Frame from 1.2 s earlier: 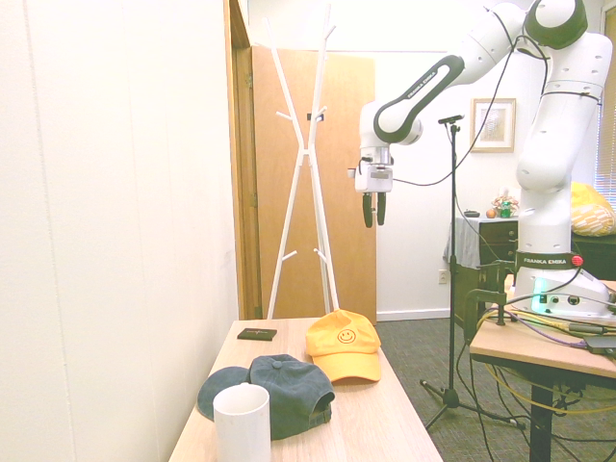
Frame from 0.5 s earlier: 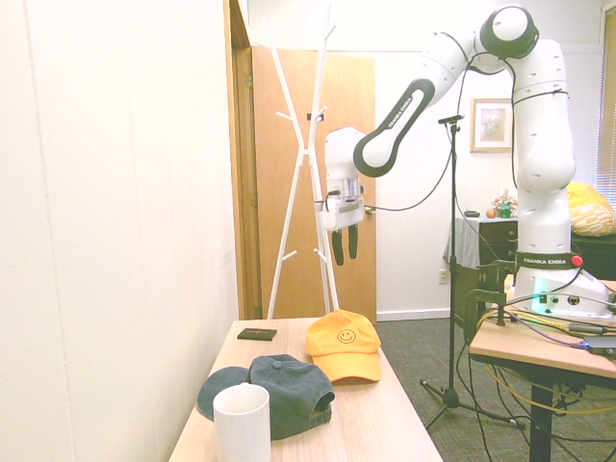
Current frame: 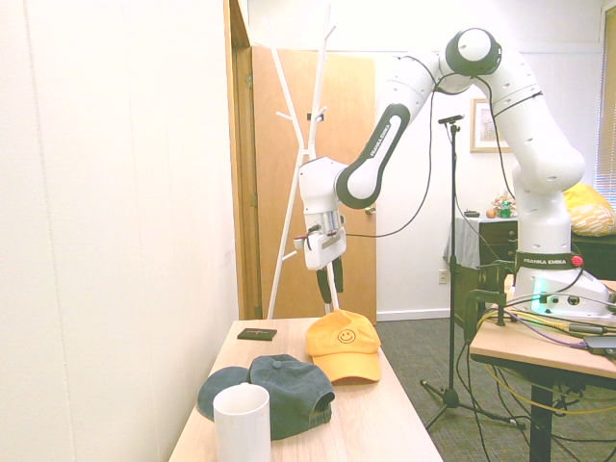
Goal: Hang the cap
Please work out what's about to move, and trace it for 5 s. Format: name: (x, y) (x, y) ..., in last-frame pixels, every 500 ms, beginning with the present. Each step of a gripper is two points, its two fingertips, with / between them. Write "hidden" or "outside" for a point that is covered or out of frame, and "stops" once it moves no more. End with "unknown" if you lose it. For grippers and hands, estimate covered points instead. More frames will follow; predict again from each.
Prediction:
yellow smiley cap: (344, 346) (344, 346) (344, 346) (344, 345) (346, 343) (345, 331) (343, 284) (338, 233) (335, 176) (331, 138) (327, 117)
robot gripper: (327, 303)/(340, 292) (328, 313)/(340, 301) (332, 320)/(344, 308) (335, 319)/(343, 309) (338, 316)/(342, 311) (337, 305)/(341, 300) (336, 254)/(339, 251) (334, 205)/(336, 202) (331, 150)/(334, 147) (326, 112)/(330, 109) (322, 92)/(326, 89)

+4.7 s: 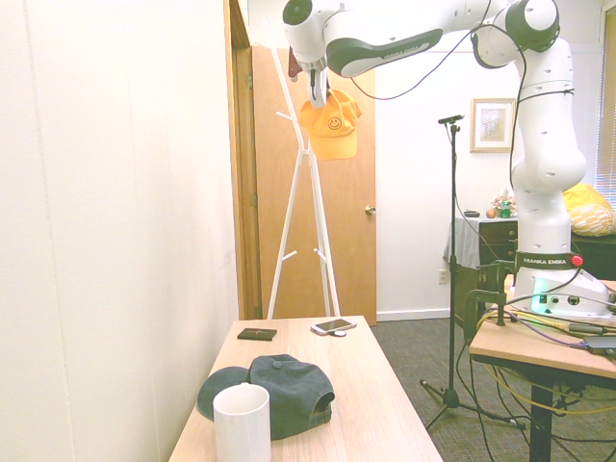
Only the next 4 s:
yellow smiley cap: (330, 123) (325, 114) (321, 117) (320, 136) (320, 145) stops
robot gripper: (324, 97)/(328, 94) (320, 89)/(324, 86) (314, 94)/(318, 91) (311, 115)/(315, 112) (311, 126)/(315, 123) (310, 131)/(315, 124) (308, 137)/(316, 119) (308, 145)/(315, 124) (298, 149)/(307, 136)

